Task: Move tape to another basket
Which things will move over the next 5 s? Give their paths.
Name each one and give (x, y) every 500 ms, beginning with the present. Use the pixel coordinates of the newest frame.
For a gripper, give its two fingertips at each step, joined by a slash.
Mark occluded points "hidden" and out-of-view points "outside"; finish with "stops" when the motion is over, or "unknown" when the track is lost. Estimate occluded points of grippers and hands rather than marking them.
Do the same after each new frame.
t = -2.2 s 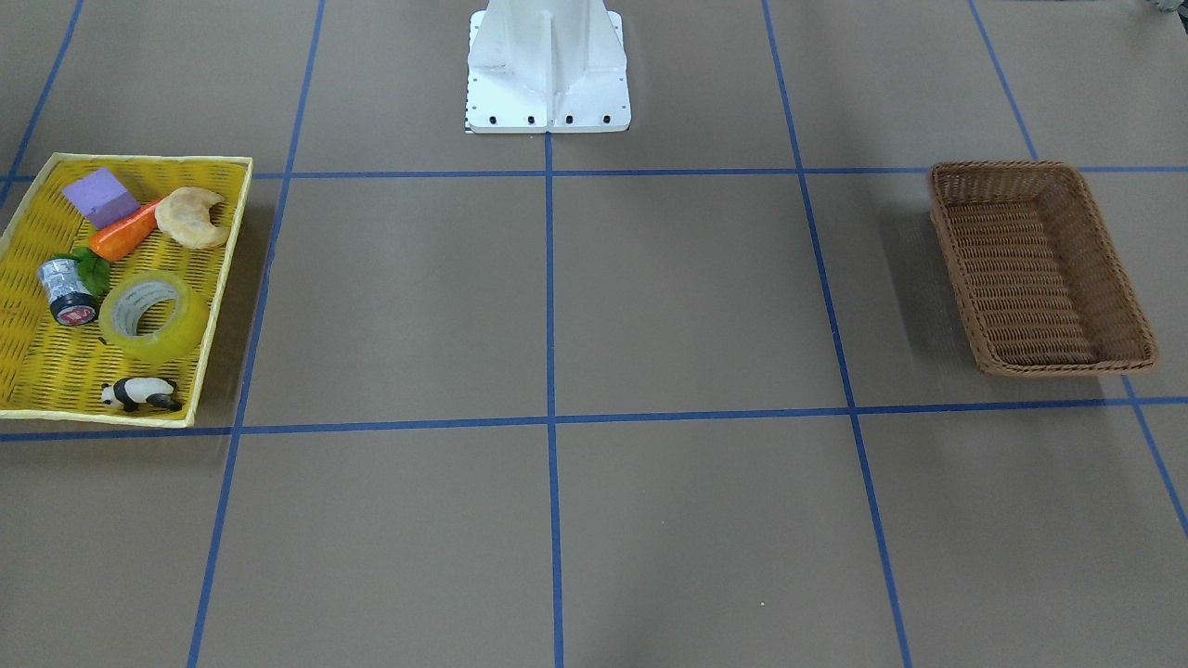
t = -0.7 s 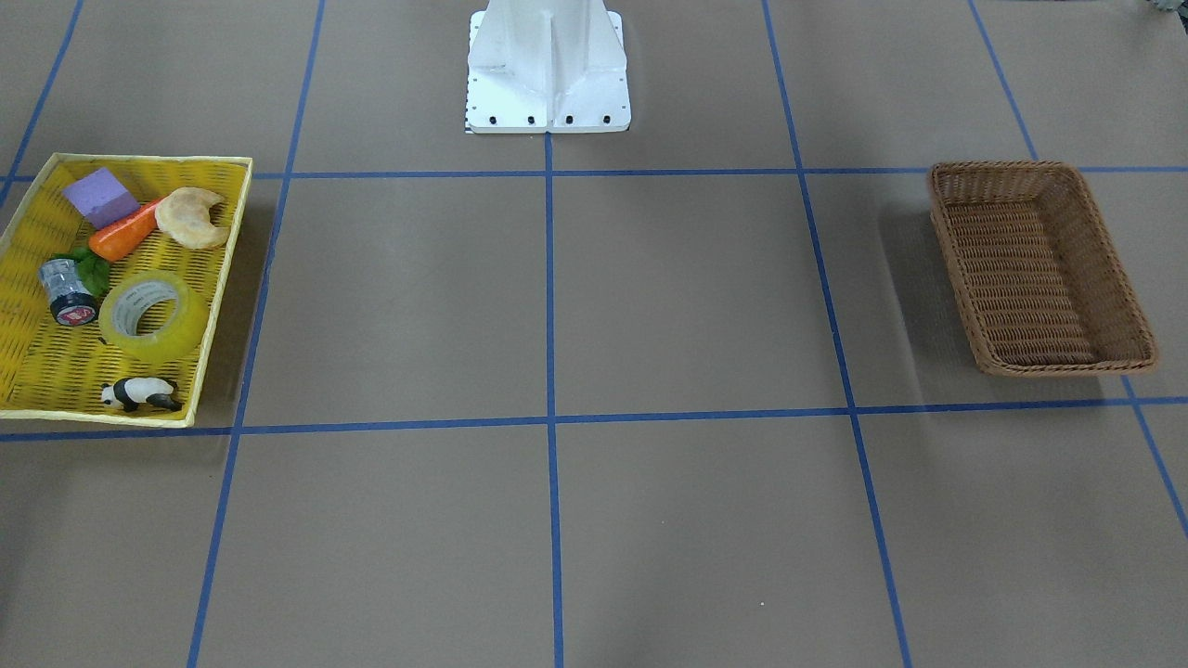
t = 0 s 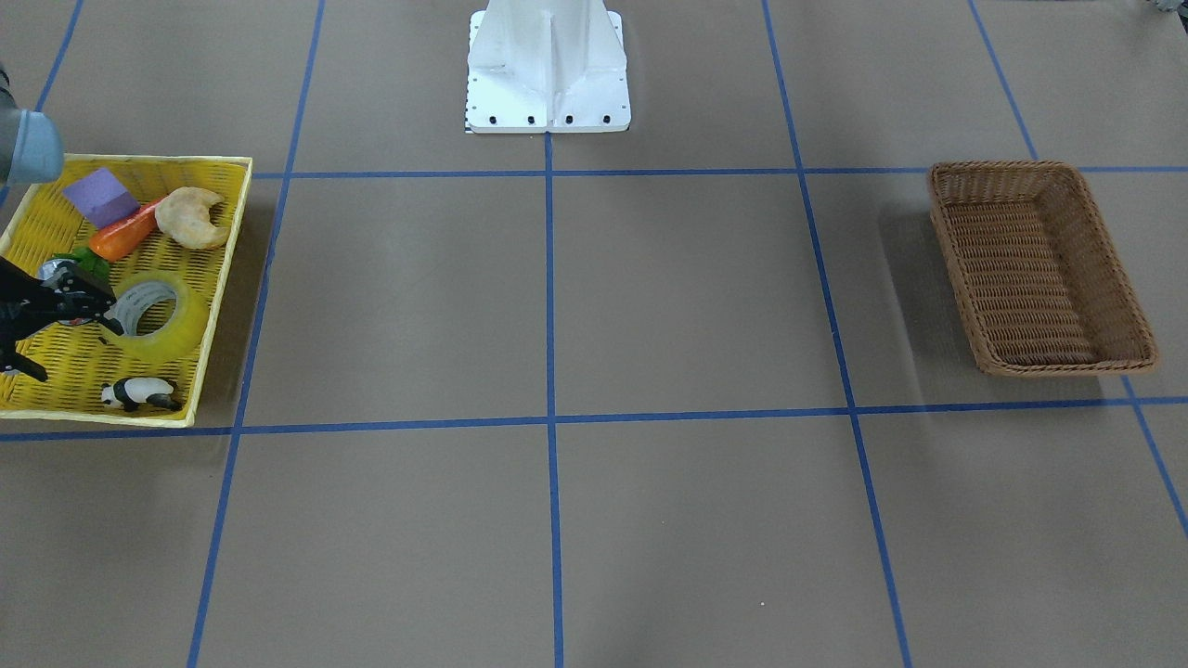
yellow tape roll: (154, 315) (154, 315) (151, 316) (141, 316) (131, 317) (174, 329) (288, 339) (433, 327) (537, 304) (617, 271) (654, 252)
robot's left gripper: outside outside outside outside outside outside outside outside (1110, 349)/(1046, 321) (939, 306)/(888, 257) (831, 270)/(787, 209)
robot's right gripper: (117, 334)/(47, 377) (134, 318)/(68, 356) (150, 317)/(93, 350) (139, 330)/(124, 339) (110, 334)/(94, 343) (114, 351)/(97, 360) (271, 359)/(255, 367) (402, 342)/(386, 350) (511, 317)/(495, 324) (589, 284)/(573, 292) (644, 251)/(628, 259)

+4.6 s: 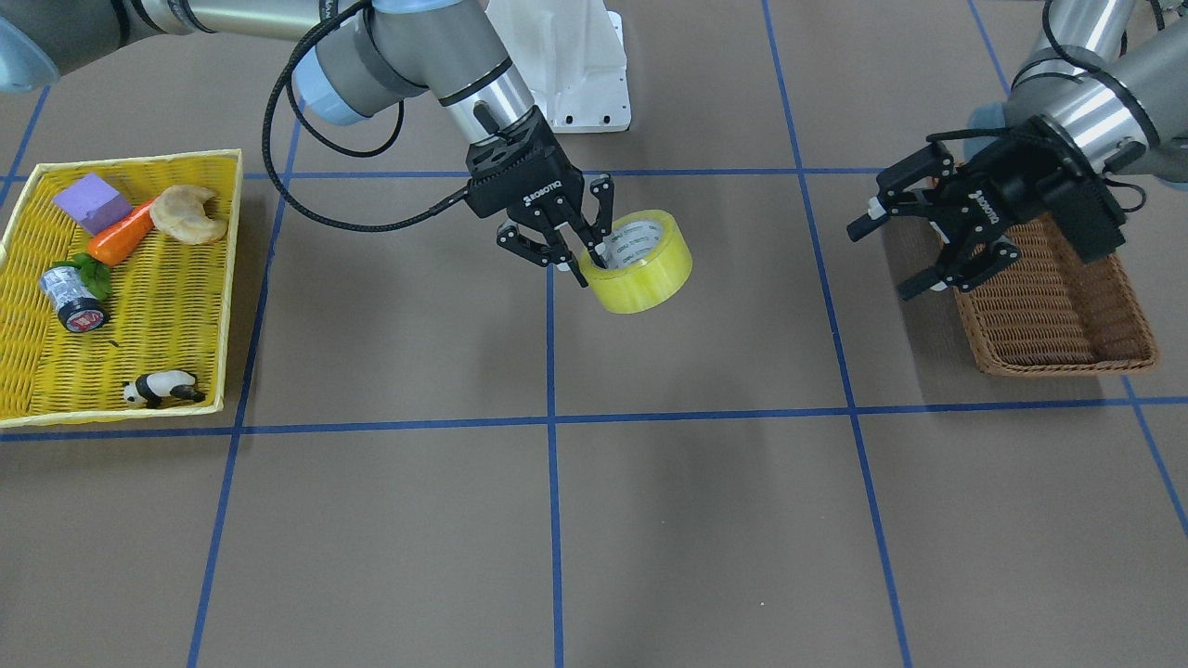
yellow tape roll: (637, 262) (660, 248) (684, 235) (707, 222) (711, 221) (713, 221) (714, 221) (716, 222) (718, 224) (757, 233) (848, 233)
robot's left gripper: (901, 293)/(853, 240) (818, 264)/(776, 201) (791, 250)/(752, 185) (782, 244)/(744, 178) (775, 242)/(737, 177) (768, 239)/(733, 179) (755, 229)/(733, 193) (755, 228)/(733, 191) (758, 232)/(736, 197) (789, 238)/(767, 205) (900, 234)/(879, 204)
robot's right gripper: (606, 275)/(590, 283) (653, 244)/(637, 253) (671, 234)/(655, 243) (679, 236)/(663, 245) (684, 233)/(668, 242) (685, 232)/(669, 242) (697, 229)/(647, 256) (695, 212)/(623, 252) (658, 180)/(590, 224) (553, 262)/(482, 296) (349, 349)/(265, 374)

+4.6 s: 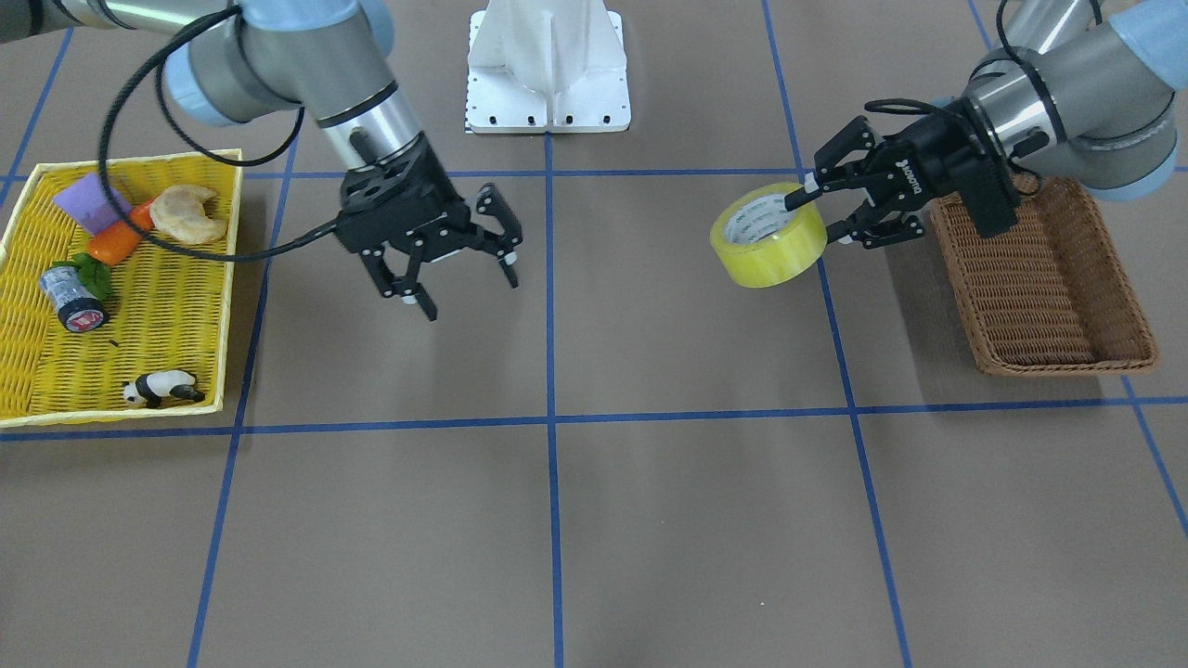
yellow tape roll: (769, 236) (875, 232) (982, 227) (1057, 229) (1104, 237) (1117, 253) (1130, 268) (1066, 291) (1030, 304) (1017, 310) (1017, 310)
robot's left gripper: (810, 240)/(787, 207) (932, 230)/(911, 203) (1024, 221)/(1007, 199) (1086, 219)/(1073, 201) (1139, 226)/(1129, 214) (1145, 227)/(1137, 218) (1158, 254)/(1151, 245) (1165, 257)/(1152, 242) (1169, 259)/(1155, 240) (1181, 276)/(1163, 253) outside
robot's right gripper: (510, 288)/(436, 319) (287, 359)/(199, 386) (76, 355)/outside outside outside stops

